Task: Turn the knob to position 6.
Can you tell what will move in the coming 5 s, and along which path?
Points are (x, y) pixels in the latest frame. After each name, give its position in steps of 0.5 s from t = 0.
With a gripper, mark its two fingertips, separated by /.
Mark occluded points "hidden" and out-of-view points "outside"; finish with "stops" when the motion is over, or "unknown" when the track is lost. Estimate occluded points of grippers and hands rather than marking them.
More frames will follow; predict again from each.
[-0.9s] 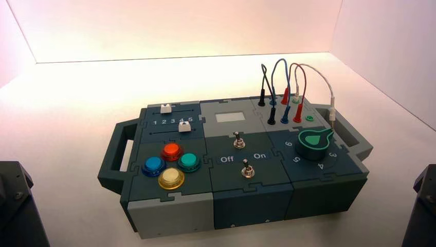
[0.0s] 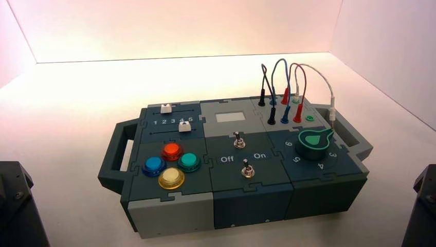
white cable: (318, 89) (318, 89) (318, 89) (318, 89) (318, 89) (318, 89) (318, 89) (317, 88) (316, 87) (314, 87) (308, 84)
black gripper: outside outside (269, 18)/(275, 19) (314, 55)/(320, 57) (345, 89)/(351, 91) (346, 115)/(352, 117) (344, 129)/(350, 131) (340, 132)/(346, 135) (335, 133)/(341, 135) (330, 134)/(336, 136) (320, 133)/(325, 135)

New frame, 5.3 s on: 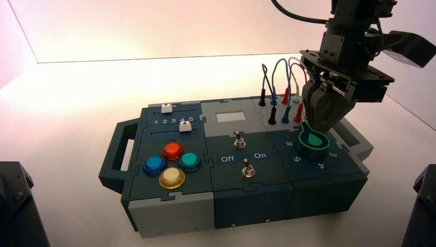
white cable: (304, 83) (303, 83) (300, 83) hidden hidden hidden hidden hidden hidden (287, 85) (285, 87)
black gripper: (314, 132)/(320, 134) (313, 131)/(318, 133) (306, 128)/(312, 130) (299, 125)/(305, 128) (294, 126)/(299, 128) (289, 128)/(295, 130) (286, 129)/(291, 131) (285, 129)/(291, 131) (278, 114)/(284, 116) (261, 86)/(266, 87) (258, 80)/(262, 81)

